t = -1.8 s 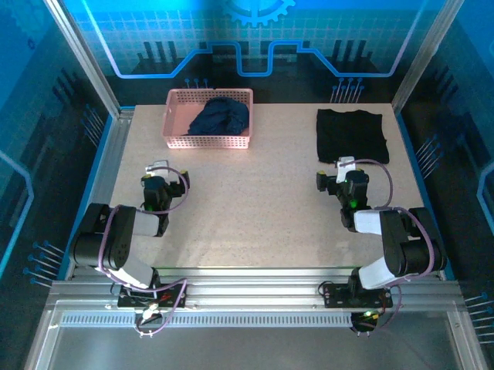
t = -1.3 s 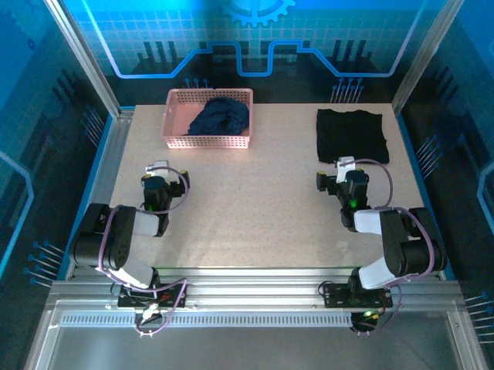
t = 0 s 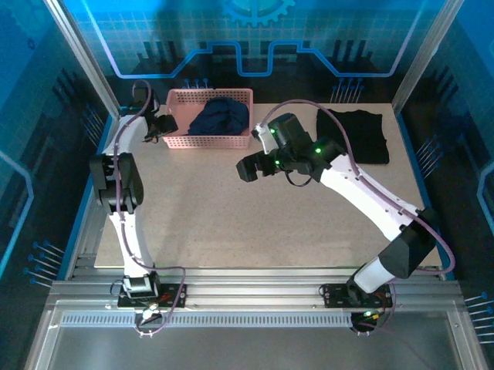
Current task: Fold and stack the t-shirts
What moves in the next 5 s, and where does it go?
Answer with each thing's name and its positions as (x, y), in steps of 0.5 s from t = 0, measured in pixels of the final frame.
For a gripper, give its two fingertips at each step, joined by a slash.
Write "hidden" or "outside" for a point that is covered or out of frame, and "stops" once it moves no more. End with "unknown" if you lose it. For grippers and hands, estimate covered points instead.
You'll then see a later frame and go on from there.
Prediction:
pink plastic basket: (208, 119) (213, 135) (218, 151) (227, 171) (229, 176) (229, 176) (229, 176) (209, 164) (183, 150) (170, 144) (160, 141)
navy blue t-shirt: (221, 119) (223, 135) (226, 152) (234, 165) (235, 138) (312, 110) (317, 133) (299, 154) (283, 173) (273, 176) (265, 175)
robot's left gripper: (156, 135)/(171, 129) (163, 137)/(166, 136) (177, 182)/(179, 180) (187, 213)/(194, 203) (168, 147)/(186, 135) (187, 143)/(205, 144) (200, 145)/(216, 151) (186, 153)/(190, 155) (151, 156)/(153, 156) (95, 137)/(112, 135) (168, 114)/(187, 111)
robot's right gripper: (241, 170)/(266, 159) (237, 164)/(262, 153) (216, 150)/(239, 141) (234, 173)/(246, 171) (235, 124)/(236, 124) (335, 76)/(337, 76) (323, 117)/(324, 117) (316, 135)/(317, 136) (286, 152)/(287, 152) (272, 156)/(274, 157) (250, 138)/(268, 141)

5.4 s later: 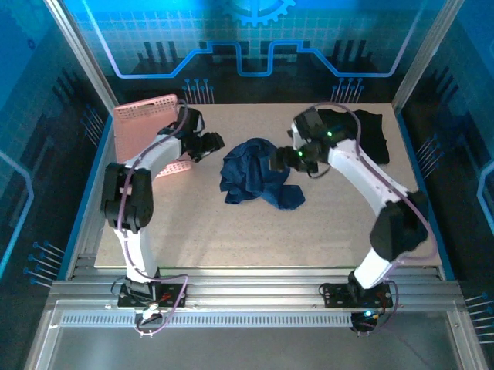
pink plastic basket: (151, 138) (143, 138) (135, 137) (130, 137) stops
navy blue t-shirt: (259, 174) (259, 174) (259, 174) (259, 174) (259, 174) (258, 174) (256, 172) (251, 164) (246, 157) (236, 148) (237, 176)
robot's left gripper: (207, 153)/(220, 146) (175, 173)/(186, 165) (203, 176)/(216, 168) (217, 186)/(228, 177) (222, 174)/(231, 167) (220, 177)/(229, 170) (226, 171)/(226, 170) (220, 157)/(220, 157) (193, 138)/(193, 138) (167, 108)/(167, 107) (192, 148)/(192, 148)
robot's right gripper: (275, 166)/(297, 169) (288, 192)/(311, 196) (290, 193)/(309, 200) (292, 196)/(305, 203) (293, 197)/(305, 203) (293, 197)/(305, 203) (300, 200)/(304, 202) (301, 181)/(301, 181) (336, 143)/(336, 143) (358, 116)/(359, 116) (341, 162)/(342, 162)

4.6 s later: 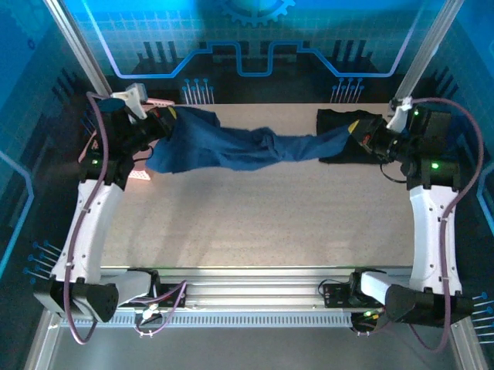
navy blue t-shirt: (233, 146) (238, 183) (238, 134) (221, 163) (229, 173) (237, 182) (239, 185) (239, 185) (239, 185) (241, 183) (244, 180)
robot's left gripper: (172, 112)/(172, 112) (195, 150)/(195, 150) (184, 106)/(184, 106) (164, 82)/(165, 82) (199, 120)/(218, 111) (178, 175)/(197, 164) (184, 218)/(199, 212) (189, 222)/(189, 222) (184, 207)/(184, 207) (174, 217)/(190, 211) (178, 218)/(191, 213)
robot's right gripper: (352, 128)/(352, 128) (340, 158)/(340, 158) (347, 126)/(347, 127) (342, 144)/(342, 145) (333, 147)/(340, 159) (303, 168)/(320, 177) (300, 190)/(318, 199) (278, 178)/(295, 182) (259, 169)/(273, 165) (272, 167)/(273, 166) (285, 131)/(286, 131)

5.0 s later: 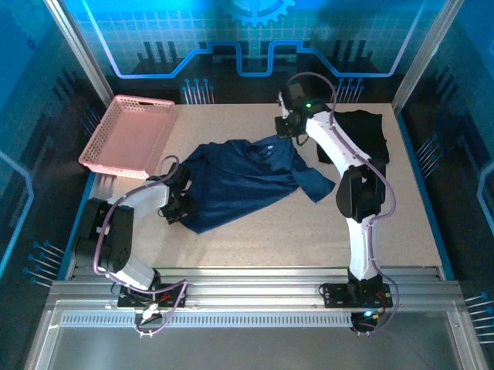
navy blue t-shirt: (244, 180) (245, 174) (245, 174) (245, 173) (243, 175) (239, 181) (238, 187) (239, 170) (258, 104) (264, 169) (256, 179)
robot's left gripper: (178, 219)/(191, 213) (187, 204)/(188, 203) (192, 199)/(193, 199) (190, 196)/(191, 196) (183, 178)/(183, 178) (168, 150)/(169, 150) (190, 143)/(190, 143) (183, 120)/(183, 120) (162, 50)/(162, 50) (173, 165)/(177, 163) (157, 204)/(173, 186)
robot's right gripper: (284, 131)/(286, 131) (308, 131)/(322, 132) (302, 202)/(316, 199) (303, 195)/(308, 193) (316, 168)/(316, 168) (330, 164)/(331, 165) (339, 159)/(340, 159) (347, 145)/(348, 145) (385, 70)/(385, 70) (369, 168)/(370, 169) (358, 195)/(358, 196)

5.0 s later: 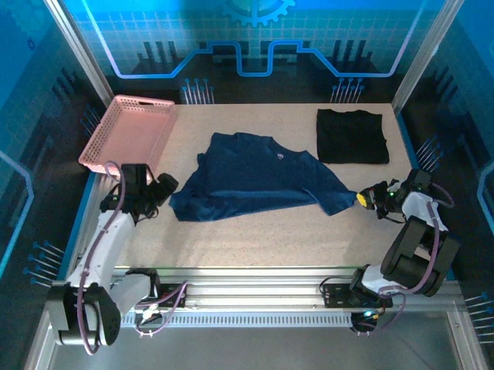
robot's left gripper: (157, 203)/(173, 185) (201, 149)/(218, 143) (209, 142)/(222, 140) (213, 147)/(221, 146) (216, 140)/(216, 140) (212, 132)/(212, 132) (198, 177)/(208, 175) (196, 163)/(211, 160) (196, 162)/(208, 162) (197, 163)/(208, 161) (202, 172)/(209, 170)

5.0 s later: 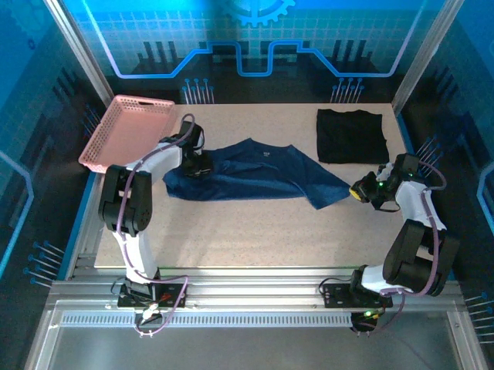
navy blue t-shirt: (254, 173) (254, 173) (254, 173) (255, 165) (259, 144) (263, 122) (261, 124) (264, 132) (261, 146) (255, 162) (250, 174)
robot's left gripper: (202, 172)/(209, 170) (209, 169)/(210, 169) (207, 158)/(207, 158) (196, 141)/(197, 141) (167, 100)/(167, 100) (125, 53)/(125, 53) (107, 44)/(108, 44) (80, 50)/(80, 50) (60, 59)/(61, 59) (129, 50)/(130, 50) (152, 84)/(176, 77)
robot's right gripper: (351, 190)/(351, 191) (351, 190)/(351, 191) (351, 190)/(351, 191) (355, 178)/(355, 179) (376, 119)/(376, 120) (414, 55)/(414, 56) (434, 22)/(434, 23) (443, 28)/(443, 28) (452, 30)/(452, 30) (372, 32)/(372, 33) (308, 61)/(331, 72)

